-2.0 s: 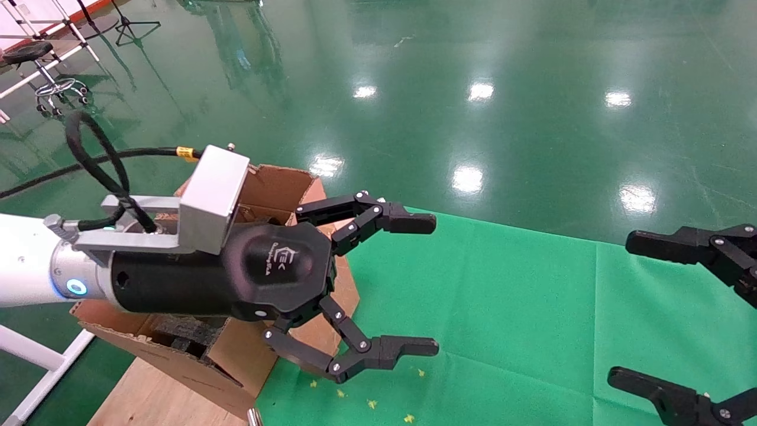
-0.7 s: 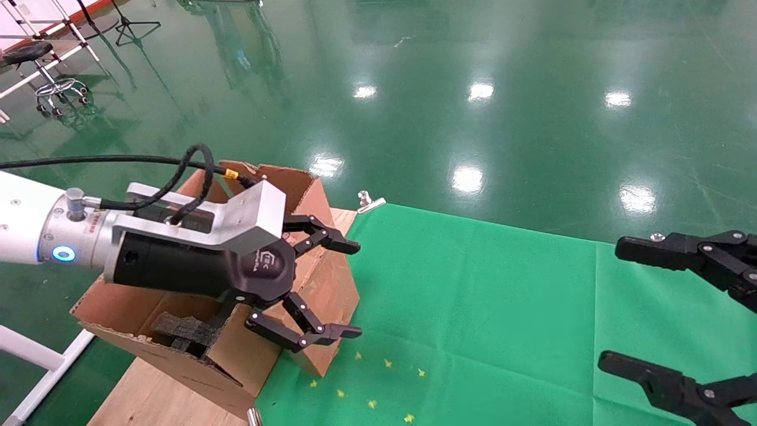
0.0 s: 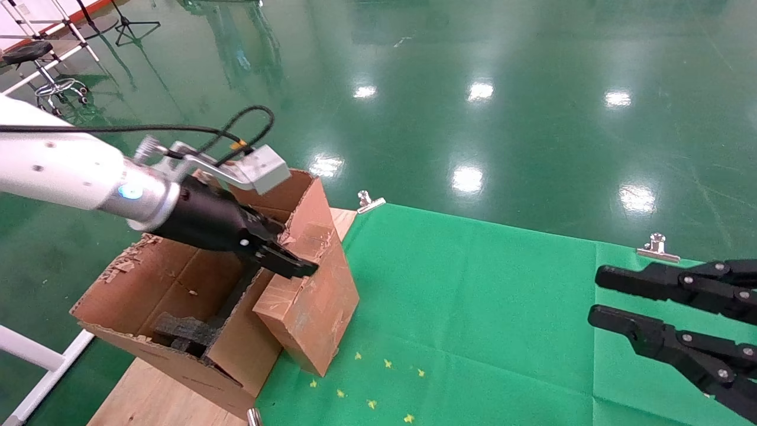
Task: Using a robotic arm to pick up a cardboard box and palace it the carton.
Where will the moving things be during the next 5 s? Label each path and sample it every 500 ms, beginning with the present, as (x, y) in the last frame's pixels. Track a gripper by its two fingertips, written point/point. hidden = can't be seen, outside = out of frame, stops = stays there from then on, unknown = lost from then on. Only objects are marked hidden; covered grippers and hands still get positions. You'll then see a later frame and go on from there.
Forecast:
small brown cardboard box: (307, 297) (307, 297) (307, 297) (307, 297) (306, 291) (287, 217) (227, 149) (137, 222) (169, 264) (176, 288) (199, 267)
robot's left gripper: (320, 268)/(299, 232) (333, 264)/(306, 237) (338, 269)/(311, 243) (337, 268)/(312, 244) (336, 263)/(318, 246) (322, 184)/(312, 176) (224, 121)/(212, 113) (165, 186)/(154, 179) (175, 231)/(165, 226) (186, 267)/(176, 262) (186, 273)/(173, 266)
robot's right gripper: (710, 360)/(715, 311) (707, 339)/(708, 327) (707, 336)/(708, 329) (708, 348)/(711, 319) (718, 379)/(725, 299) (737, 409)/(745, 285) (746, 420)/(753, 281) stops

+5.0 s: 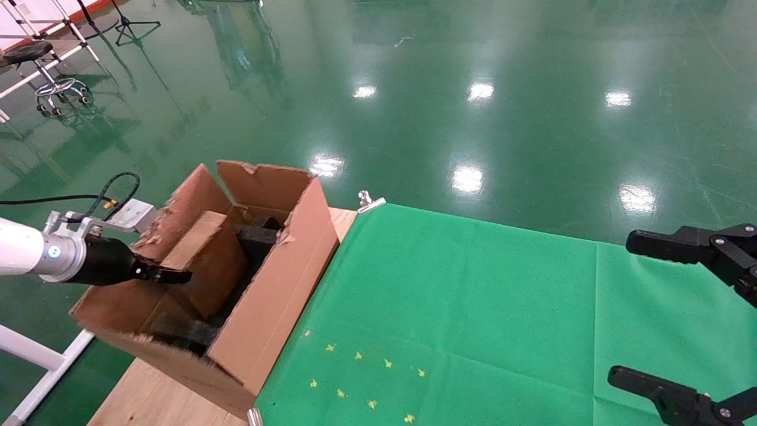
small brown cardboard box: (199, 267) (219, 296) (218, 298) (218, 298) (218, 298) (218, 298) (218, 298) hidden hidden hidden hidden
robot's left gripper: (186, 273)/(173, 266) (193, 251)/(170, 238) (207, 195)/(178, 175) (219, 191)/(191, 169) (275, 191)/(252, 163) (335, 207)/(317, 168) (390, 249)/(378, 189) (431, 337)/(431, 234) (434, 350)/(435, 240) (432, 341)/(432, 236) (431, 339)/(431, 235)

